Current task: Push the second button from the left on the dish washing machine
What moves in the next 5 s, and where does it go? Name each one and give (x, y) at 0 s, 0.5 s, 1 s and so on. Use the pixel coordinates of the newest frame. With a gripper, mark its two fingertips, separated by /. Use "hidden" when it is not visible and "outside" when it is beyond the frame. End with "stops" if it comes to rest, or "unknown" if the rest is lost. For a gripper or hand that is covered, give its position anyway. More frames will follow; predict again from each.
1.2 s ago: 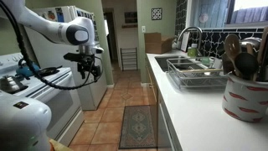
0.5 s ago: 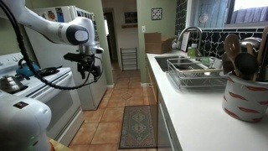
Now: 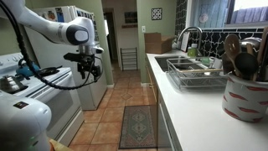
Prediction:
gripper: (96, 82)/(85, 79) (96, 82)/(85, 79) (101, 81)/(92, 79) (111, 85)/(104, 83) (121, 88)/(116, 88) (131, 92)/(125, 93) (138, 99)/(132, 101) (145, 104)/(138, 107) (149, 107)/(141, 110) (150, 106)/(143, 110) (155, 106)/(152, 108)

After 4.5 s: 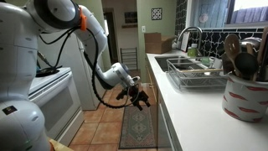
gripper: (149, 106)/(142, 110) (155, 106)/(151, 109) (156, 108)/(156, 108) (159, 110)/(159, 110) (162, 110)/(162, 110) (163, 111)/(163, 111) (163, 111)/(163, 111) (163, 111)/(163, 111) (163, 111)/(163, 111) (160, 109)/(160, 110) (156, 108)/(153, 110)

